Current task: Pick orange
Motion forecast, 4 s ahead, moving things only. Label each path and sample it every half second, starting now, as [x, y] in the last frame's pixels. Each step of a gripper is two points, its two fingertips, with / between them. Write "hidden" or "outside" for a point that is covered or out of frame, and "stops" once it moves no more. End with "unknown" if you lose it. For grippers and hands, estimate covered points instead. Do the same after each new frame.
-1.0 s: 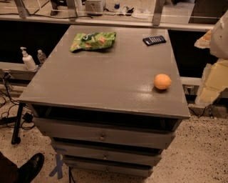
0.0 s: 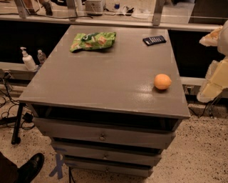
orange: [162, 82] [162, 82] [162, 82] [162, 82] [162, 82] [162, 80] [163, 74] [164, 66] [165, 59]
robot gripper: [200, 42]/[199, 99] [200, 46]/[195, 98] [197, 53]/[189, 98] [190, 59]/[179, 98] [182, 64]/[170, 98] [167, 68]/[159, 89] [163, 66]/[156, 80] [164, 59]/[157, 73] [166, 52]/[158, 65]

